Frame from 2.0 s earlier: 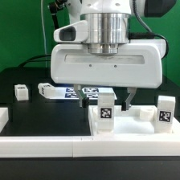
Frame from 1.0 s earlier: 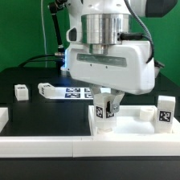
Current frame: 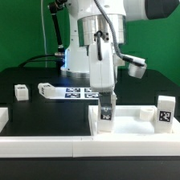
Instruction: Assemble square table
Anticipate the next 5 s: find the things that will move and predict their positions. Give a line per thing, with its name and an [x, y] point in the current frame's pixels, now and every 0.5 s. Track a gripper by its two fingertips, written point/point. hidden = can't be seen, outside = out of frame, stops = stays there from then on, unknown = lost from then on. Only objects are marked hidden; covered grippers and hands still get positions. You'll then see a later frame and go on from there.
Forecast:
gripper: [108, 109]/[107, 113] [100, 108]/[121, 113] [89, 109]/[122, 112] [98, 110]/[112, 111] [100, 109]/[109, 112] [109, 110]/[108, 113] [102, 108]/[112, 114] [93, 108]/[119, 113] [89, 108]/[121, 112] [99, 109]/[111, 111] [102, 108]/[108, 112]

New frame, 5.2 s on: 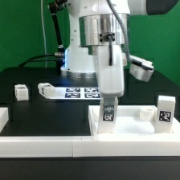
gripper: [107, 108]/[109, 112] [112, 109]/[106, 113] [106, 107]/[112, 116] [97, 108]/[118, 115] [96, 108]/[119, 114] [102, 109]/[111, 113] [106, 109]/[105, 113] [107, 109]/[102, 113] [109, 106]/[99, 114] [131, 90]/[126, 97] [131, 92]/[125, 99]

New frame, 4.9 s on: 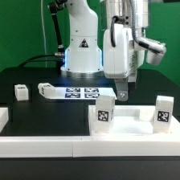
gripper: [131, 91]/[125, 98] [129, 94]/[124, 100] [129, 98]/[125, 101] [121, 97]/[123, 101] [116, 98]/[120, 102] [111, 101]/[114, 103] [115, 100]/[120, 108] [115, 101]/[119, 108] [113, 102]/[117, 110] [117, 108]/[120, 115] [117, 111]/[118, 112]

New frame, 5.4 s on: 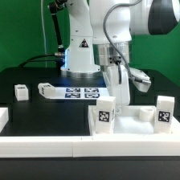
white table leg: [105, 116] [105, 116] [97, 106] [111, 105] [119, 101] [123, 97] [124, 92] [97, 88] [63, 87] [79, 90] [86, 92]
white square tabletop: [130, 126] [130, 126] [106, 119] [106, 116] [99, 113] [96, 110] [91, 107] [85, 107] [84, 109] [106, 112] [116, 114]
white table leg: [164, 115] [164, 115] [144, 102] [141, 97] [128, 91] [120, 89] [120, 88] [113, 88] [108, 88] [128, 90] [137, 92]
gripper: [117, 111]/[118, 112] [117, 111]/[117, 112] [85, 107]/[86, 108] [80, 108]/[82, 109] [66, 109]/[68, 109] [65, 109]/[67, 109] [72, 109]/[74, 109] [86, 114]/[86, 113] [87, 114]/[87, 114] [119, 118]/[118, 117] [122, 120]/[121, 119]

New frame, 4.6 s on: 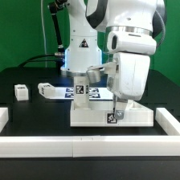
white table leg: [82, 91] [87, 92] [97, 95] [99, 97] stops
white square tabletop: [111, 112] [118, 114] [129, 119] [132, 122] [131, 124] stops
white table leg: [132, 91] [138, 93] [146, 96] [147, 97] stops
gripper: [118, 118]/[118, 117] [126, 121]/[125, 120] [143, 128]/[142, 127] [141, 131]/[140, 130] [143, 133]/[137, 128] [143, 134]/[135, 127] [142, 133]/[135, 126] [129, 76]/[125, 76] [127, 78]/[124, 78] [86, 67]/[94, 67] [79, 68]/[96, 68]

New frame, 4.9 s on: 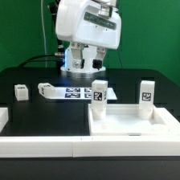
gripper: [80, 68]/[95, 68] [62, 70]/[84, 70] [55, 70]/[79, 69] [49, 80]/[70, 77] [53, 86]/[73, 82] [47, 87]/[67, 82] [46, 90]/[66, 85] [41, 88]/[60, 83] [38, 90]/[58, 86] [41, 91]/[57, 88] [45, 90]/[54, 89]

